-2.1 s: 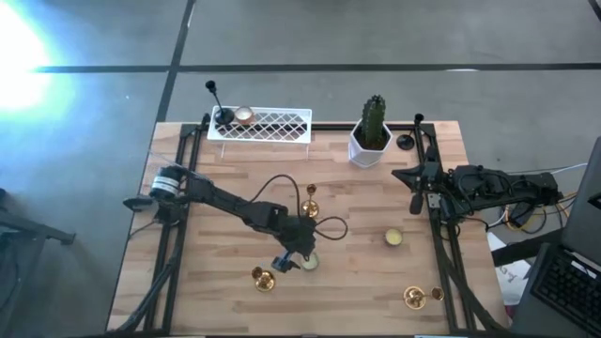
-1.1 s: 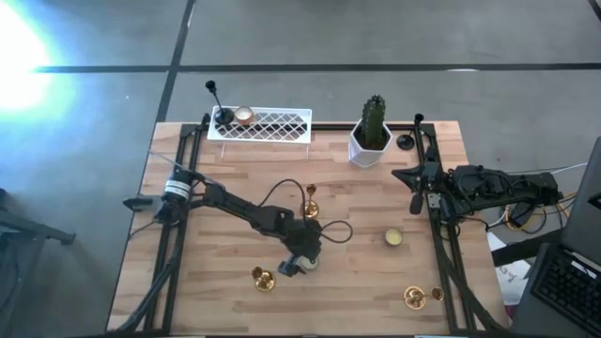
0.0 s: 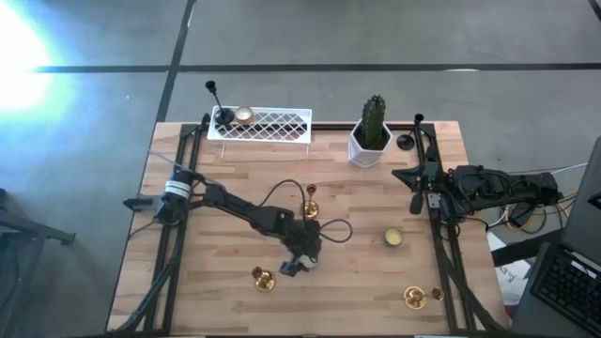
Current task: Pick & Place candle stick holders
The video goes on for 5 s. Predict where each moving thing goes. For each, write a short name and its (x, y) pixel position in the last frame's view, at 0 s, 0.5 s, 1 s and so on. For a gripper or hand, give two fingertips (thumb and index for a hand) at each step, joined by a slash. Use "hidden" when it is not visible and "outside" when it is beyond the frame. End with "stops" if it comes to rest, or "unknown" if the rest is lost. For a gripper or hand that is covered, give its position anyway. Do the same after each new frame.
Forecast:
pale green candle tin: (309, 260) (303, 244) (287, 197) (281, 132) (280, 122) (272, 115) (269, 112) (267, 111) stops
robot's left gripper: (316, 256)/(308, 272) (311, 242)/(304, 260) (292, 185)/(293, 205) (282, 118)/(293, 132) (277, 115)/(283, 130) (273, 110)/(276, 126) (269, 105)/(273, 118) (267, 109)/(270, 122) stops

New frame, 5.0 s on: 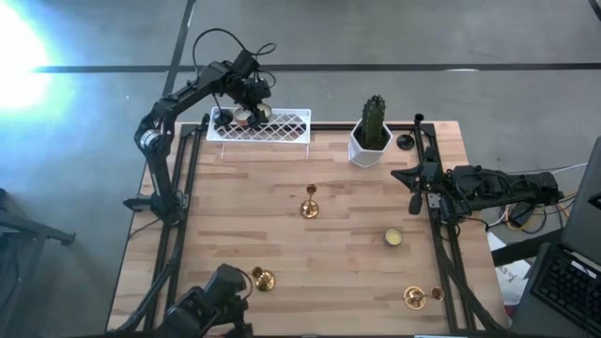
robot's left gripper: (264, 109)/(267, 122) (262, 108)/(267, 124) (265, 101)/(271, 118) (273, 85)/(279, 104) (282, 80)/(285, 108) (269, 146)/(262, 177) (274, 172)/(269, 201) (274, 179)/(270, 206) stops
robot's right gripper: (391, 173)/(391, 173) (391, 173)/(391, 173) (391, 173)/(391, 173) (391, 173)/(391, 173) (391, 173)/(391, 173) (390, 170)/(390, 170) (390, 186)/(390, 186) (409, 216)/(410, 216) (398, 232)/(404, 227) (406, 247)/(411, 239) (403, 251)/(408, 239)

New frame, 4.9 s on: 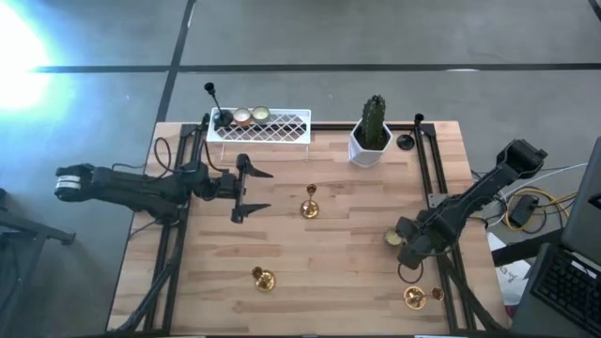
yellow candle tin: (393, 238) (393, 238) (392, 236) (392, 234) (384, 232) (367, 229) (350, 228) hidden hidden hidden (282, 232)
robot's right gripper: (403, 250)/(409, 240) (398, 249)/(404, 235) (390, 248)/(397, 234) (383, 242)/(392, 226) (377, 243)/(383, 229) (360, 234)/(365, 220) (342, 241)/(344, 225) (313, 252)/(315, 235) (293, 246)/(295, 230) (285, 246)/(287, 230) (278, 243)/(280, 223)

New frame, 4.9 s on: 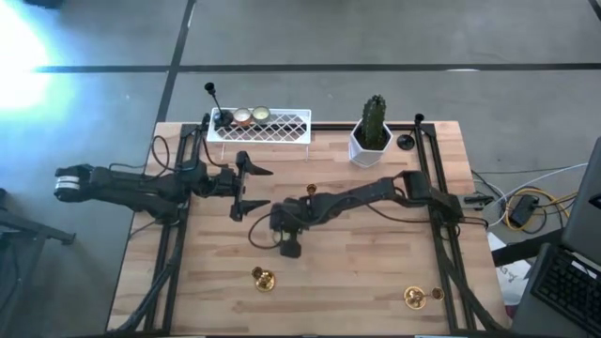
robot's left gripper: (273, 174)/(271, 201) (272, 173)/(270, 200) (267, 170)/(264, 197) (265, 169)/(263, 196) (266, 167)/(264, 195) (268, 173)/(267, 199) (266, 183)/(265, 207) (260, 183)/(261, 206) (262, 193)/(262, 216) (268, 201)/(266, 223) (275, 211)/(269, 233)
robot's right gripper: (278, 245)/(280, 226) (287, 238)/(289, 217) (319, 250)/(320, 225) (364, 228)/(368, 211) (383, 213)/(384, 210) (388, 206)/(388, 206) (389, 189)/(389, 189) (387, 192)/(387, 192) stops

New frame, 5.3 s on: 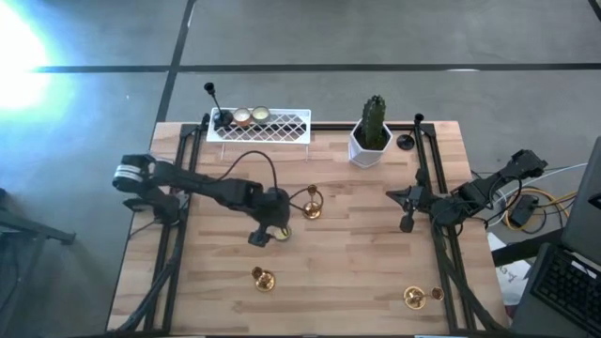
yellow candle tin: (282, 232) (282, 232) (282, 232) (282, 232) (280, 230) (280, 208) (282, 174) (283, 145) (283, 116) stops
human hand: outside outside outside outside outside outside outside outside (248, 330)/(241, 314) (238, 315)/(229, 302) (234, 312)/(225, 300)
robot's left gripper: (283, 216)/(275, 237) (283, 221)/(274, 242) (287, 226)/(278, 246) (287, 227)/(280, 246) (284, 228)/(279, 244) (279, 214)/(274, 231) (284, 170)/(282, 188) (281, 121)/(283, 138) (282, 111)/(284, 127) stops

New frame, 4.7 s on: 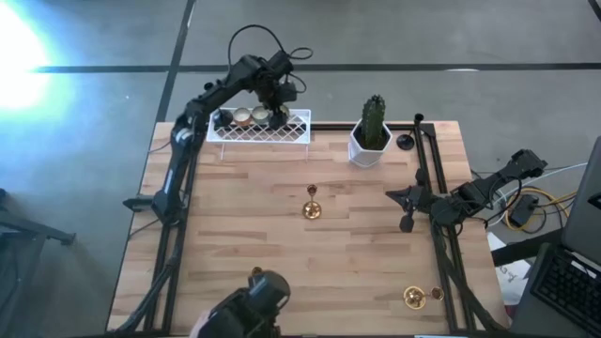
human hand: (235, 313)/(225, 300) (234, 312)/(224, 300) (234, 312)/(225, 300) (235, 313)/(226, 300) (239, 310)/(231, 297) (243, 308)/(235, 295) (247, 305)/(239, 293) outside outside outside outside
robot's left gripper: (280, 109)/(283, 123) (279, 111)/(282, 124) (277, 114)/(280, 127) (279, 112)/(281, 125) (278, 112)/(281, 126) (279, 109)/(282, 127) (279, 100)/(284, 120) (281, 84)/(286, 109) (290, 138)/(284, 169) (282, 164)/(279, 195) (272, 158)/(273, 190)
robot's right gripper: (386, 193)/(386, 193) (386, 193)/(386, 193) (386, 193)/(386, 193) (386, 193)/(386, 193) (386, 193)/(386, 193) (386, 193)/(386, 193) (386, 193)/(386, 193) (386, 193)/(386, 193) (386, 193)/(386, 193) (386, 193)/(386, 193) (394, 171)/(394, 171)

